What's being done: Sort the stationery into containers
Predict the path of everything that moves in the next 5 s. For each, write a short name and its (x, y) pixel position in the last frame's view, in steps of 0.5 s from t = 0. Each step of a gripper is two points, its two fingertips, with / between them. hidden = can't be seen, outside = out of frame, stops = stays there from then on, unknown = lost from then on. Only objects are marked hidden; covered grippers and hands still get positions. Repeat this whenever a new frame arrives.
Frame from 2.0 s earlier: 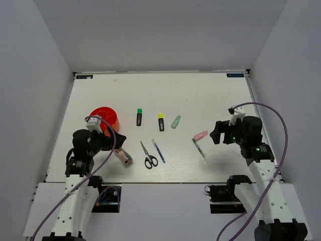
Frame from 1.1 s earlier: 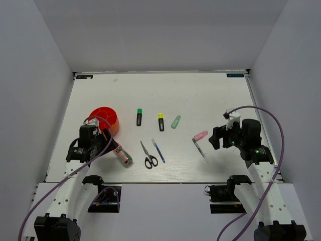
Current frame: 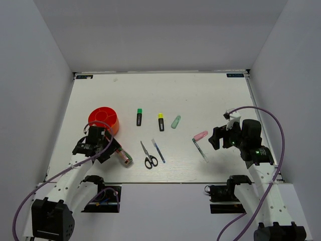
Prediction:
pink-capped clear tube: (123, 155) (122, 155) (120, 150) (117, 141) (115, 134) hidden hidden hidden hidden hidden (97, 110)
robot's left gripper: (110, 156)/(120, 147) (111, 157)/(121, 149) (111, 158)/(120, 150) (114, 157)/(121, 152) (107, 121)/(116, 119) (95, 99)/(105, 98) (88, 102)/(97, 99) (91, 100)/(100, 98) (91, 102)/(99, 100) (91, 104)/(99, 102) (91, 107)/(100, 104)
robot's right gripper: (209, 139)/(223, 134) (209, 138)/(223, 133) (209, 138)/(222, 133) (209, 138)/(222, 133) (215, 135)/(215, 135) (214, 136)/(214, 136) (213, 137)/(213, 137) stops

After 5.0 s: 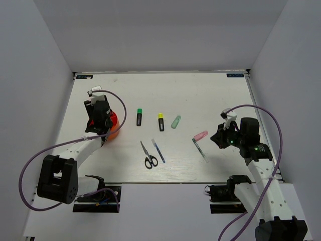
pink-capped clear tube: (97, 110) (96, 111) (97, 112) hidden hidden hidden hidden (103, 124) (103, 124) (103, 124) hidden
green-capped highlighter: (139, 117) (139, 117) (139, 117) (139, 117) (139, 117) (139, 117) (139, 117) (139, 117) (139, 117) (137, 117) (133, 118)
robot's left gripper: (91, 107)/(100, 104) (90, 109)/(101, 106) (92, 110)/(101, 107) (93, 112)/(101, 109) (91, 117)/(103, 113) (113, 101)/(119, 100) (140, 110)/(145, 110) (138, 113)/(145, 114) (135, 117)/(143, 117) (135, 117)/(140, 117) (133, 115)/(138, 115)

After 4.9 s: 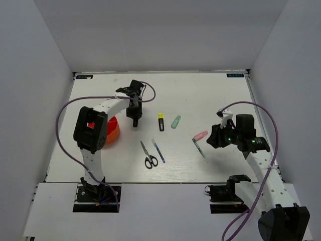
green-capped highlighter: (136, 118) (124, 118) hidden hidden (115, 110) (114, 113) hidden (114, 127) hidden hidden (114, 127)
robot's left gripper: (134, 118)/(139, 118) (120, 115)/(125, 115) (112, 108)/(118, 108) (112, 107)/(117, 108) (111, 111)/(116, 112) (110, 115)/(115, 116) (108, 116)/(116, 117) (124, 115)/(124, 115) (152, 119)/(163, 119) (158, 119)/(168, 118) (156, 121)/(164, 120)

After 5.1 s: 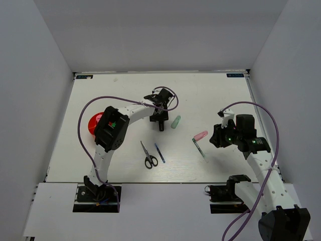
yellow-capped highlighter: (161, 122) (159, 122) (153, 126) hidden (123, 109) (120, 109) (115, 114) (113, 118) (113, 119) (112, 121) hidden
robot's left gripper: (156, 121)/(164, 120) (155, 121)/(160, 120) (151, 123)/(156, 123) (134, 115)/(139, 116) (119, 107)/(123, 109) (114, 105)/(118, 106) (109, 113)/(114, 114) (107, 117)/(111, 118) (108, 118)/(112, 119) stops

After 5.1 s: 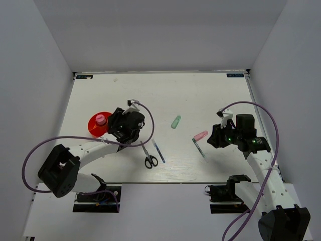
blue pen: (159, 151) (159, 151) (159, 151) (159, 151) (159, 151) (159, 151) (159, 151) (158, 151) (138, 130) hidden hidden
robot's left gripper: (109, 117)/(116, 118) (138, 119)/(142, 120) (146, 138)/(152, 138) (155, 139)/(161, 137) (153, 145)/(159, 143) (154, 146)/(159, 143) (154, 146)/(158, 145) (156, 145)/(157, 144) (125, 115)/(128, 114) (84, 112)/(86, 111) (86, 123)/(88, 121)
robot's right gripper: (208, 141)/(213, 138) (210, 140)/(210, 140) (208, 129)/(209, 128) (204, 135)/(206, 133) (202, 137)/(205, 135) (202, 137)/(205, 135) (202, 137)/(205, 135) (201, 138)/(207, 133) (204, 136)/(204, 136) stops

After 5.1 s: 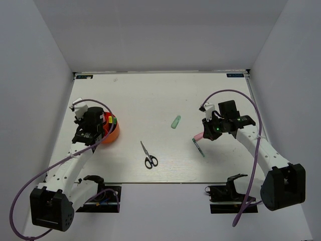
green pen: (200, 151) (200, 151) (200, 151) (200, 151) (200, 151) (200, 151) (200, 150) (200, 150) (193, 148) (151, 114) (126, 116)
robot's left gripper: (86, 123)/(88, 121) (84, 120)/(86, 119) (87, 125)/(88, 123) (86, 129)/(93, 123) (97, 124)/(99, 122) (104, 139)/(118, 136) (105, 141)/(119, 139) (104, 141)/(118, 139) (103, 140)/(117, 138) (95, 122)/(110, 120) (92, 119)/(107, 117)
robot's right gripper: (203, 136)/(203, 136) (203, 137)/(203, 137) (203, 137)/(203, 137) (202, 138)/(203, 136) (204, 139)/(205, 138) (198, 148)/(201, 145) (196, 150)/(200, 147) (198, 147)/(198, 147) (192, 148)/(192, 148) (142, 102)/(142, 102) (116, 111)/(116, 111)

